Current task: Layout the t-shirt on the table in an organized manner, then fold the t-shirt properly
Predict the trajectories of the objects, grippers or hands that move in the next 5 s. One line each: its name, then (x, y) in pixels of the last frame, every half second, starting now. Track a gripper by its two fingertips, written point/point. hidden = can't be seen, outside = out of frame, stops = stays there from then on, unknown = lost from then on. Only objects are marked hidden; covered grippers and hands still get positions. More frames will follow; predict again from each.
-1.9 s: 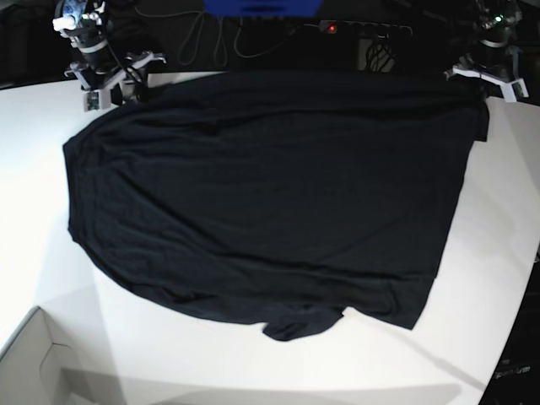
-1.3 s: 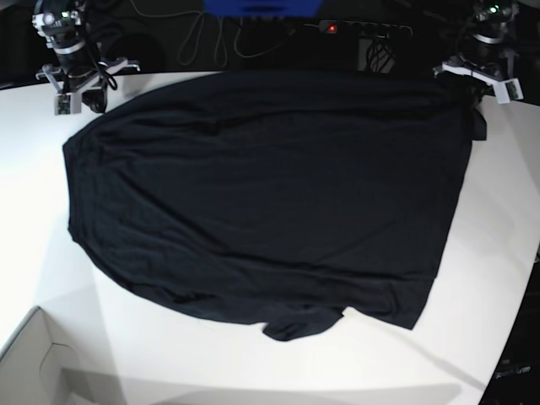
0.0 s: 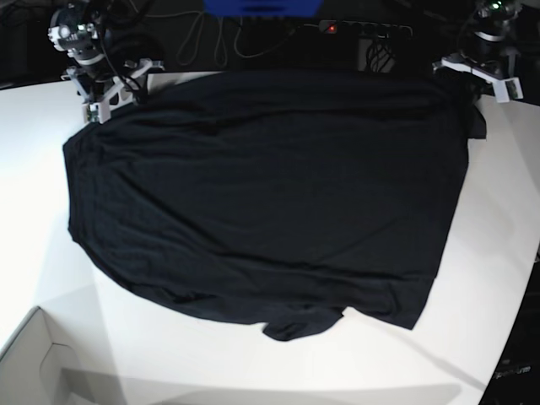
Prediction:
black long-sleeved t-shirt: (275, 193) (275, 193) (275, 193) (267, 194) (268, 195) (269, 194) (269, 194) (269, 195) (269, 190) (267, 186) (264, 186)
robot's left gripper: (466, 101)/(465, 102) (465, 101)/(463, 101) (465, 99)/(463, 100) (466, 101)/(464, 101) (462, 88)/(460, 88) (459, 83)/(457, 83) stops
robot's right gripper: (144, 98)/(120, 99) (148, 108)/(125, 108) (135, 105)/(134, 105) (86, 114)/(85, 114) (77, 113)/(76, 113) (130, 96)/(117, 98) (157, 92)/(122, 97) (158, 104)/(129, 107) (137, 99)/(136, 99) (117, 101)/(115, 101) (91, 93)/(90, 93)

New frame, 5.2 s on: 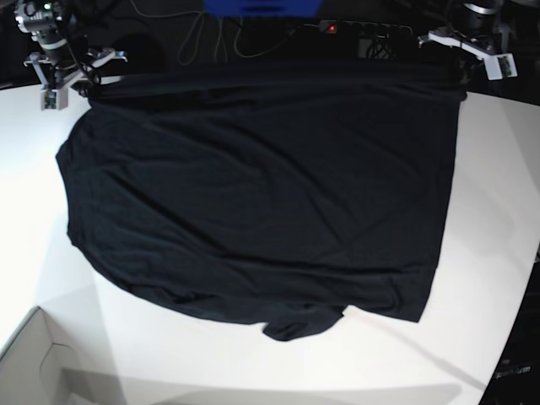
black long-sleeved t-shirt: (262, 186) (265, 190) (268, 195) (269, 198) stops
robot's left gripper: (456, 80)/(454, 81) (467, 93)/(465, 94) (475, 109)/(473, 110) (490, 115)/(489, 115) (487, 119)/(485, 120) (485, 122)/(478, 126) (482, 108)/(474, 111) (481, 99)/(442, 105) (473, 84)/(436, 92) (467, 96)/(443, 101) (463, 96)/(443, 101)
robot's right gripper: (92, 91)/(90, 91) (111, 93)/(110, 93) (112, 121)/(111, 122) (126, 147)/(124, 148) (136, 162)/(135, 162) (150, 164)/(148, 164) (137, 166)/(136, 166) (142, 162)/(133, 163) (146, 153)/(130, 155) stops

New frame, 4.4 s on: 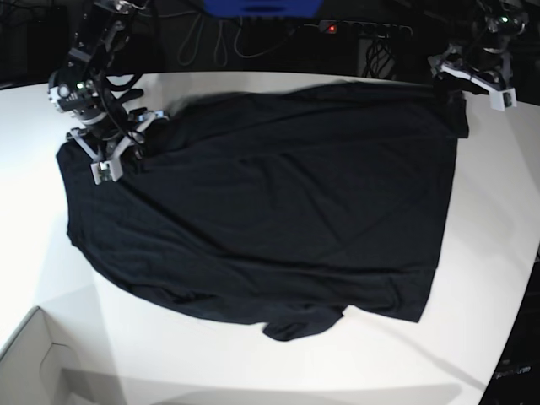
robot's left gripper: (470, 93)/(440, 99) (463, 96)/(443, 101) (461, 101)/(444, 106) (452, 105)/(451, 105) (457, 106)/(455, 107) (470, 115)/(469, 115) stops
robot's right gripper: (146, 151)/(131, 153) (146, 151)/(130, 153) (146, 151)/(131, 153) (151, 147)/(128, 151) (141, 142)/(111, 144) (182, 101)/(150, 111) (204, 98)/(173, 109) (202, 113)/(170, 125) (205, 92)/(174, 104) (226, 96)/(203, 107) (209, 109)/(207, 110)

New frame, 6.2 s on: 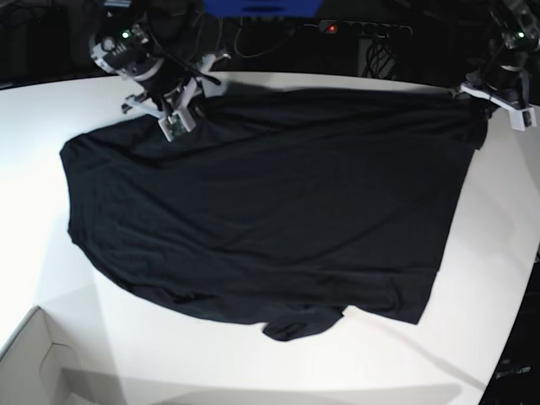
black long-sleeved t-shirt: (274, 201) (277, 195) (279, 192) (276, 198) (272, 204) (265, 213) (260, 220) stops
robot's left gripper: (477, 118)/(475, 119) (479, 122)/(477, 122) (489, 116)/(487, 116) (489, 118)/(488, 118) (493, 145)/(492, 146) (491, 183)/(490, 183) (489, 206)/(488, 207) (472, 225)/(471, 226) (470, 225)/(468, 226) (478, 223)/(461, 229) (474, 188)/(458, 194)
robot's right gripper: (206, 110)/(204, 111) (204, 69)/(202, 70) (209, 70)/(207, 71) (237, 85)/(235, 86) (207, 119)/(205, 121) (210, 147)/(208, 148) (215, 170)/(213, 171) (214, 178)/(212, 178) (210, 184)/(208, 185) (207, 177)/(187, 186) (159, 161)/(131, 168)

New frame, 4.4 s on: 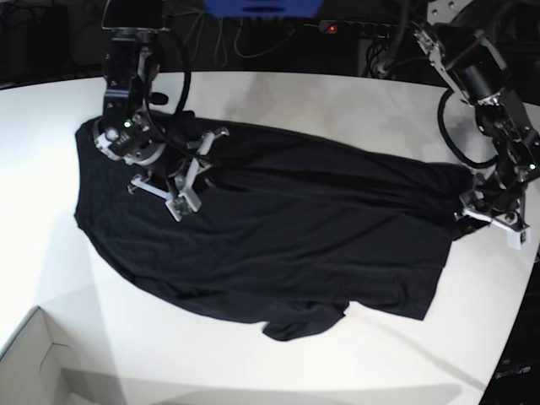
robot's left gripper: (477, 223)/(462, 229) (476, 190)/(459, 197) (472, 188)/(456, 195) (464, 193)/(463, 194) (469, 192)/(468, 193) (470, 193)/(469, 193) (470, 194)/(469, 194) (472, 194)/(471, 194) stops
robot's right gripper: (215, 179)/(201, 186) (160, 169)/(135, 175) (140, 149)/(111, 154) (142, 118)/(114, 124) (162, 117)/(134, 124) (142, 125)/(140, 125) (128, 157)/(127, 157) (152, 177)/(151, 177) (140, 170)/(139, 171) (132, 171)/(121, 177) (110, 148)/(88, 155)

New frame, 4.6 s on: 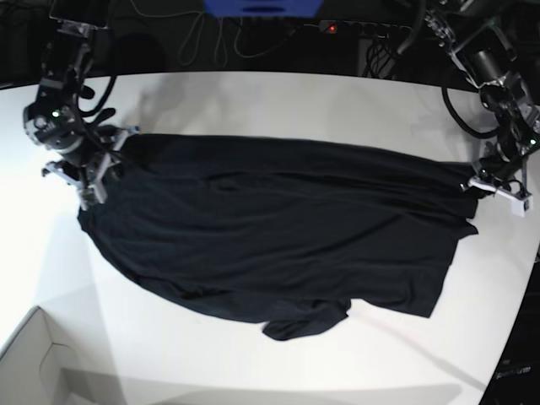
black long-sleeved t-shirt: (263, 223) (263, 222) (262, 222) (261, 222) (260, 221) (260, 221) (260, 220) (263, 216) (266, 204) (269, 190) (273, 177)
robot's left gripper: (475, 195)/(474, 196) (475, 195)/(474, 196) (475, 195)/(474, 195) (476, 198)/(475, 199) (476, 198)/(475, 198) (476, 197)/(475, 198) (476, 197)/(475, 198) (476, 192)/(475, 193) (482, 152)/(482, 153) (496, 118)/(496, 118) (492, 122)/(491, 122)
robot's right gripper: (123, 172)/(107, 178) (112, 147)/(90, 155) (124, 143)/(107, 149) (104, 154)/(102, 155) (102, 156)/(94, 159) (84, 140)/(61, 143) (107, 139)/(84, 143) (94, 140)/(92, 140) (83, 121)/(80, 122) (81, 106)/(79, 106) (82, 97)/(80, 97)

